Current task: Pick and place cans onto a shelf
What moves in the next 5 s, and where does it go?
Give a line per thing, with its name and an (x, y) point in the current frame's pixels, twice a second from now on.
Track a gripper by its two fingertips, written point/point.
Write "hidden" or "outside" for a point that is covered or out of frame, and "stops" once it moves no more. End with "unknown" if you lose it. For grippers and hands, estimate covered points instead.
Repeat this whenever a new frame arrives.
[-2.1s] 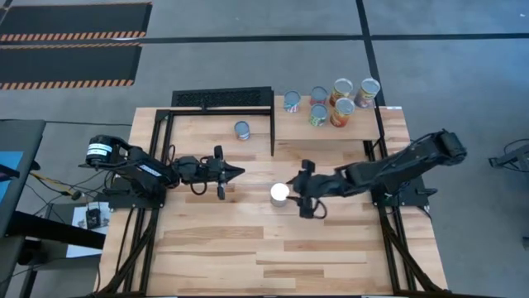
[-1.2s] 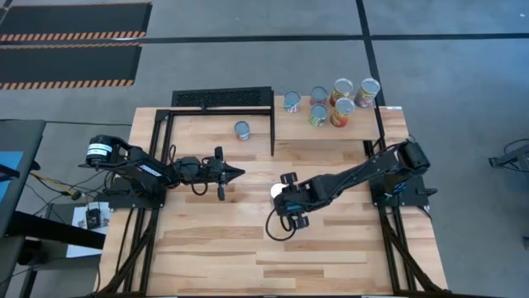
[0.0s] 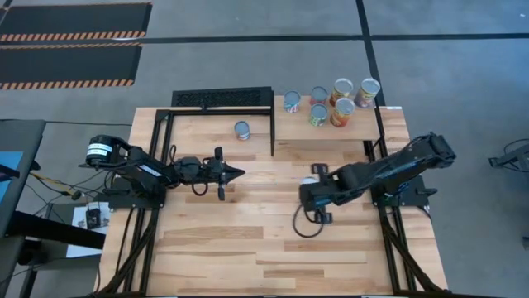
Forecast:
large food can: (308, 189) (341, 168) (353, 140) (361, 110) (367, 113) stops
robot's left gripper: (245, 172)/(245, 172) (245, 172)/(245, 172) (245, 172)/(245, 172) (245, 172)/(245, 172) (245, 172)/(245, 172) (245, 170)/(245, 171) (243, 156)/(243, 156) (245, 141)/(247, 145) (240, 131)/(242, 137) stops
robot's right gripper: (308, 196)/(308, 196) (350, 174)/(351, 174) (362, 140)/(362, 140) (368, 122)/(369, 122) (367, 116)/(367, 116) (363, 113)/(366, 109) (362, 112)/(363, 111) (344, 140)/(344, 139) (336, 157)/(336, 156) (326, 172)/(326, 171) (324, 178)/(324, 177)

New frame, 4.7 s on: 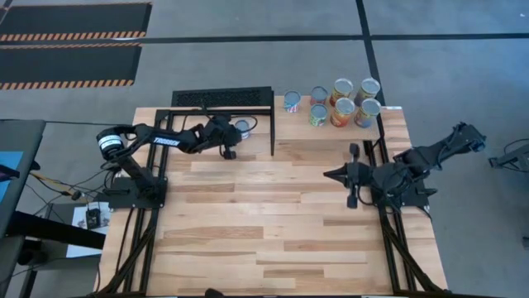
small blue and white can: (242, 129) (243, 128) (242, 131) (252, 151) (274, 171) (281, 171) stops
robot's left gripper: (241, 131)/(242, 135) (240, 129)/(241, 135) (245, 131)/(245, 134) (250, 156)/(250, 156) (277, 175)/(277, 175) (285, 174)/(285, 175) (287, 174)/(287, 180) (272, 183)/(272, 184) (243, 174)/(243, 174) (239, 169)/(239, 169) (239, 169)/(239, 169)
robot's right gripper: (324, 175)/(325, 175) (324, 178)/(324, 177) (324, 178)/(324, 177) (324, 179)/(324, 178) (318, 185)/(318, 184) (312, 190)/(313, 189) (312, 189)/(312, 188) (299, 196)/(299, 194) (283, 193)/(283, 183) (281, 184)/(280, 177) (279, 180)/(278, 175)

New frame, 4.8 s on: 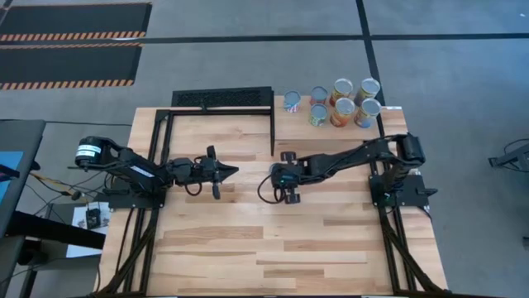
small blue and white can: (279, 173) hidden hidden hidden (293, 123) (293, 118) stops
robot's left gripper: (239, 169)/(239, 169) (239, 169)/(239, 169) (239, 170)/(239, 170) (239, 170)/(239, 170) (239, 169)/(239, 169) (239, 169)/(239, 169) (239, 169)/(239, 169) (239, 169)/(239, 169) (240, 174)/(240, 174) (230, 165)/(230, 165) (229, 160)/(229, 160)
robot's right gripper: (280, 181)/(280, 178) (279, 181)/(278, 172) (280, 181)/(280, 176) (283, 174)/(283, 173) (290, 131)/(290, 131) (293, 122)/(293, 121) (290, 120)/(291, 117) (290, 121)/(290, 117) (287, 145)/(287, 144) (309, 149)/(309, 149) (323, 151)/(323, 151)

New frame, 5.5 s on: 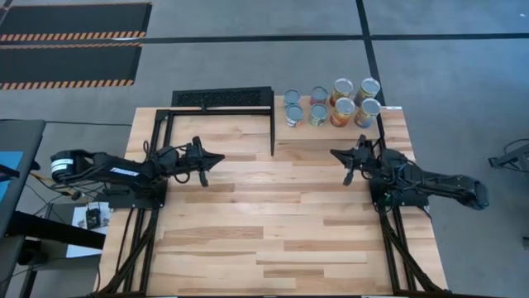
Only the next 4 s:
robot's left gripper: (225, 157)/(225, 157) (218, 154)/(218, 154) (205, 154)/(205, 154) (207, 168)/(207, 168) stops

